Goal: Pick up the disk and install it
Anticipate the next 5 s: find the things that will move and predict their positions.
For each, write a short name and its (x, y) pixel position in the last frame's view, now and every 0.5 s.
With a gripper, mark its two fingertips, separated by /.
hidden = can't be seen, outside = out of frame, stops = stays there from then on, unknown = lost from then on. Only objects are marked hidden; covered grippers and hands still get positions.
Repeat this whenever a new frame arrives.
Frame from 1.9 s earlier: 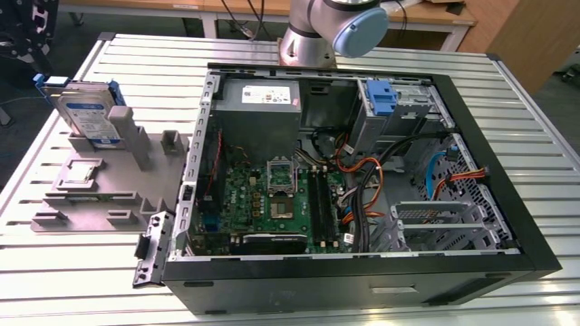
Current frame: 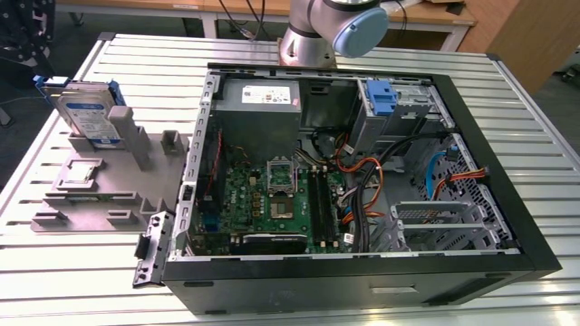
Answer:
gripper: (49, 78)/(49, 78) (49, 77)/(46, 80) (54, 72)/(39, 85) (56, 69)/(36, 90) (57, 68)/(37, 91) (57, 70)/(39, 93) (59, 73)/(43, 96) (63, 76)/(47, 99) (66, 79)/(51, 103) (69, 85)/(55, 106) (71, 89)/(59, 109)

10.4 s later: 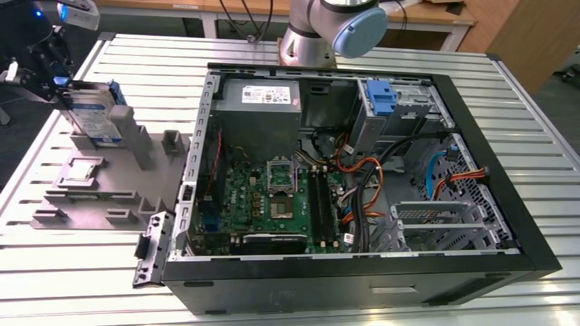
hard disk in blue caddy: (90, 113) (90, 114) (90, 114) (90, 114) (89, 113) (88, 112) (87, 109) (85, 106) (83, 103) (82, 100) (81, 99)
gripper: (73, 97)/(65, 111) (73, 97)/(64, 112) (72, 98)/(66, 110) (72, 99)/(66, 110) (73, 99)/(66, 110) (71, 96)/(64, 108) (70, 94)/(63, 106) (68, 92)/(61, 104) (67, 89)/(59, 101) (64, 84)/(56, 96) (61, 81)/(53, 92)

